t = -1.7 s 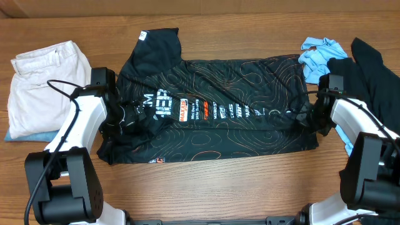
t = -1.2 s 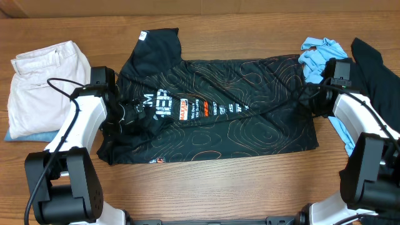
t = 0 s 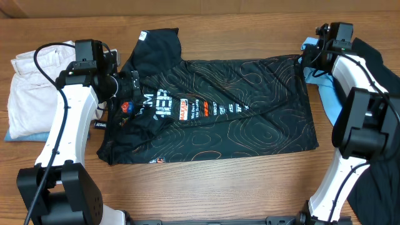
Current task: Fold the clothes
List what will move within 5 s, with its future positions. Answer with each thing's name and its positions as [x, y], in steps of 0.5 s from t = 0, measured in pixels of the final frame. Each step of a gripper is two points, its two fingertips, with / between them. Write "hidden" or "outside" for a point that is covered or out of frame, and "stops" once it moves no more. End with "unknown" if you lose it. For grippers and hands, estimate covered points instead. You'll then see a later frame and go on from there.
light blue garment: [334, 92] [341, 96] [347, 99] stops
plain black garment: [371, 129] [374, 132] [377, 134] stops
robot's left gripper: [113, 93]/[141, 86] [113, 93]/[141, 86] [110, 73]/[139, 68] [116, 52]/[142, 49] [124, 54]/[145, 51] [135, 56]/[141, 55] [138, 60]/[139, 60] [138, 61]/[139, 61] [138, 61]/[139, 61] [138, 62]/[138, 62] [127, 58]/[127, 58]
robot's right gripper: [308, 57]/[308, 57] [332, 67]/[333, 68] [305, 53]/[325, 57] [287, 57]/[308, 59] [288, 61]/[308, 64] [288, 63]/[307, 66] [291, 49]/[310, 51] [290, 53]/[308, 56] [294, 57]/[301, 58] [299, 59]/[299, 59] [314, 61]/[314, 61]

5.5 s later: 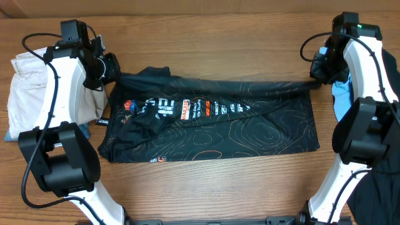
black patterned jersey: [208, 118] [207, 123] [206, 127] [206, 130] [205, 132] [204, 134] stops
robot's left gripper: [118, 77]/[118, 77] [115, 100]/[115, 100] [114, 118]/[114, 118] [117, 129]/[117, 129] [115, 136]/[115, 136] [133, 131]/[134, 131] [128, 139]/[128, 139] [113, 154]/[114, 154] [111, 157]/[113, 156] [111, 157]/[114, 156] [111, 143]/[115, 141]
robot's right gripper: [320, 83]/[320, 83] [322, 99]/[322, 99] [325, 109]/[325, 110] [318, 129]/[318, 129] [315, 135]/[315, 136] [315, 135]/[315, 135] [315, 134]/[315, 134] [315, 134]/[315, 134] [312, 139]/[313, 140] [311, 146]/[325, 152] [307, 141]/[323, 149]

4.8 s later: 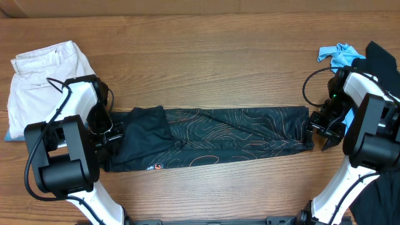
robot's left gripper: [112, 156]/[115, 155] [127, 115]/[140, 110] [154, 116]/[165, 113] [153, 125]/[171, 118] [166, 127]/[166, 127] [171, 131]/[171, 131] [166, 136]/[184, 134] [146, 125]/[164, 121] [142, 124]/[160, 120] stops
robot's right gripper: [307, 142]/[323, 149] [312, 135]/[327, 142] [312, 134]/[328, 143] [312, 135]/[328, 143] [312, 136]/[327, 144] [312, 136]/[327, 144] [311, 135]/[327, 143] [304, 126]/[325, 137] [301, 130]/[308, 135] [300, 129]/[312, 135] [299, 126]/[316, 131]

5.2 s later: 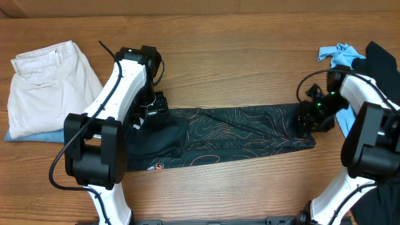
black patterned jersey: [205, 136] [211, 135] [221, 133] [219, 128] [217, 121] [214, 121] [200, 121] [192, 121] stops
robot's left gripper: [140, 125]/[162, 121] [141, 125]/[161, 121] [142, 133]/[157, 130] [136, 137]/[154, 135] [129, 116]/[151, 115] [125, 126]/[148, 124] [128, 124]/[151, 121] stops
robot's right gripper: [293, 127]/[306, 130] [304, 119]/[304, 119] [317, 116]/[317, 116] [316, 120]/[316, 120] [316, 118]/[317, 118] [318, 109]/[318, 109] [254, 101]/[254, 101] [223, 114]/[229, 114] [220, 115]/[231, 114] [235, 127]/[245, 126] [230, 129]/[237, 128]

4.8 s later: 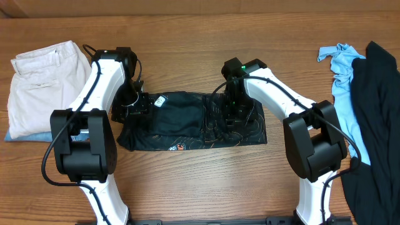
robot's left gripper: [128, 124]/[151, 121] [128, 124]/[151, 121] [128, 123]/[151, 121] [128, 123]/[151, 121] [128, 123]/[151, 121] [128, 124]/[151, 121] [127, 119]/[151, 117] [117, 113]/[146, 111] [120, 121]/[146, 117] [130, 121]/[142, 119] [140, 120]/[140, 120]
robot's right gripper: [230, 129]/[239, 128] [229, 129]/[229, 129] [212, 144]/[218, 141] [226, 117]/[232, 115] [221, 129]/[227, 126] [204, 136]/[210, 132] [210, 121]/[218, 118] [218, 114]/[227, 110] stops

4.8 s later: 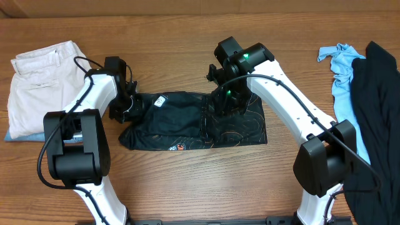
black patterned jersey: [193, 121] [192, 119] [171, 116] [171, 115] [173, 114] [177, 115] [186, 117] [188, 119] [190, 119] stops
robot's left gripper: [135, 120]/[140, 119] [133, 113]/[133, 113] [116, 100]/[116, 100] [109, 89]/[109, 89] [109, 87]/[109, 87] [171, 89]/[172, 89] [194, 101]/[195, 101] [204, 110]/[204, 110] [209, 110]/[211, 110] [210, 111]/[232, 115] [163, 99]/[186, 98]
robot's right gripper: [219, 115]/[227, 111] [223, 103]/[230, 101] [240, 94]/[247, 93] [240, 100]/[247, 99] [240, 101]/[247, 101] [240, 102]/[247, 101] [241, 104]/[248, 103] [241, 105]/[248, 104] [240, 105]/[247, 105] [240, 106]/[247, 105] [227, 112]/[235, 110]

